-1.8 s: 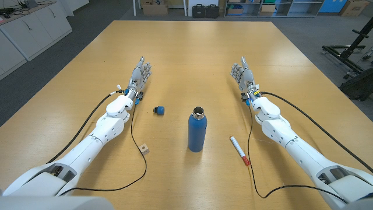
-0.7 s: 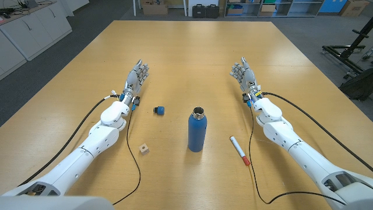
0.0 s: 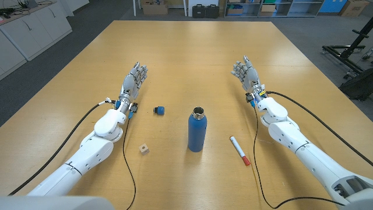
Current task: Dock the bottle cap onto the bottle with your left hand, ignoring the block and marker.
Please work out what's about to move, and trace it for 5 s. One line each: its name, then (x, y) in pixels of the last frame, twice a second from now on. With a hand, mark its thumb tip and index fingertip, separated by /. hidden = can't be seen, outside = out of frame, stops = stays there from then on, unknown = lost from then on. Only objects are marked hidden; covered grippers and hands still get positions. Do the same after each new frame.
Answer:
left hand: (138, 62)/(146, 66) (138, 64)/(145, 67) (139, 67)/(146, 68) (142, 69)/(146, 68) (145, 73)/(146, 70) (148, 79)/(146, 71) (151, 85)/(147, 72) (152, 88)/(150, 74) (152, 91)/(152, 76) (152, 94)/(154, 81) (151, 98)/(155, 85)

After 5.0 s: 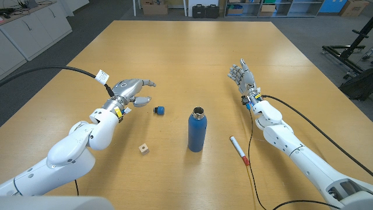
left hand: (151, 98)/(155, 85) (151, 102)/(156, 88) (151, 105)/(157, 90) (151, 108)/(157, 94) (152, 111)/(159, 98) (154, 113)/(160, 100) (156, 114)/(162, 101) (158, 115)/(164, 103) (160, 115)/(166, 104) stops

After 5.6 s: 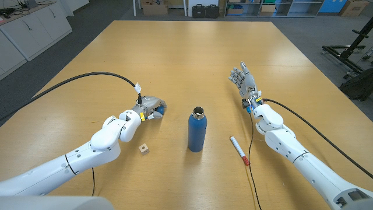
blue bottle cap: (159, 110) (159, 110) (159, 110) (159, 110) (159, 110) (159, 110) (158, 109) (159, 103) (159, 96) (158, 90) (156, 85)
left hand: (161, 116)/(166, 107) (161, 116)/(166, 107) (161, 116)/(165, 108) (161, 115)/(165, 108) (160, 115)/(164, 108) (160, 114)/(164, 109) (159, 113)/(162, 107) (161, 107)/(163, 100) (161, 101)/(163, 93) (161, 95)/(162, 86) (159, 89)/(160, 80)

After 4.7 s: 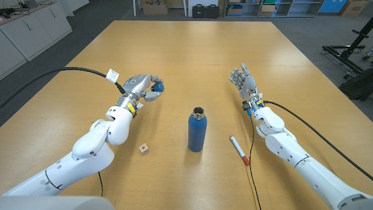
blue bottle cap: (157, 88) (155, 83) (153, 79) (156, 75) (162, 75) (170, 76) (176, 77) (181, 78) (184, 79) (190, 82) (197, 85)
left hand: (161, 92)/(162, 83) (159, 88)/(159, 78) (157, 83)/(156, 73) (159, 80)/(158, 69) (165, 79)/(165, 69) (171, 79)/(172, 69) (177, 79)/(180, 69) (180, 80)/(185, 71) (182, 80)/(189, 71) (188, 83)/(197, 74) (194, 88)/(205, 78)

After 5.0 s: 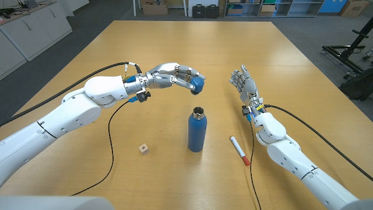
blue bottle cap: (197, 85) (204, 87) (207, 91) (207, 94) (207, 98) (204, 99) (202, 100) (201, 102) (201, 104) stops
left hand: (194, 88)/(205, 78) (202, 89)/(213, 80) (204, 92)/(216, 84) (204, 96)/(217, 88) (204, 99)/(217, 92) (201, 101)/(214, 94) (199, 102)/(212, 95) (197, 104)/(210, 98) (197, 105)/(210, 100) stops

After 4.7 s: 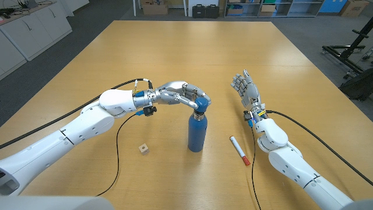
left hand: (197, 107)/(210, 101) (197, 108)/(210, 102) (197, 109)/(209, 102) (196, 111)/(208, 103) (198, 113)/(210, 104) (197, 113)/(210, 104) (196, 113)/(210, 105) (196, 114)/(211, 105) (194, 115)/(212, 104) stops

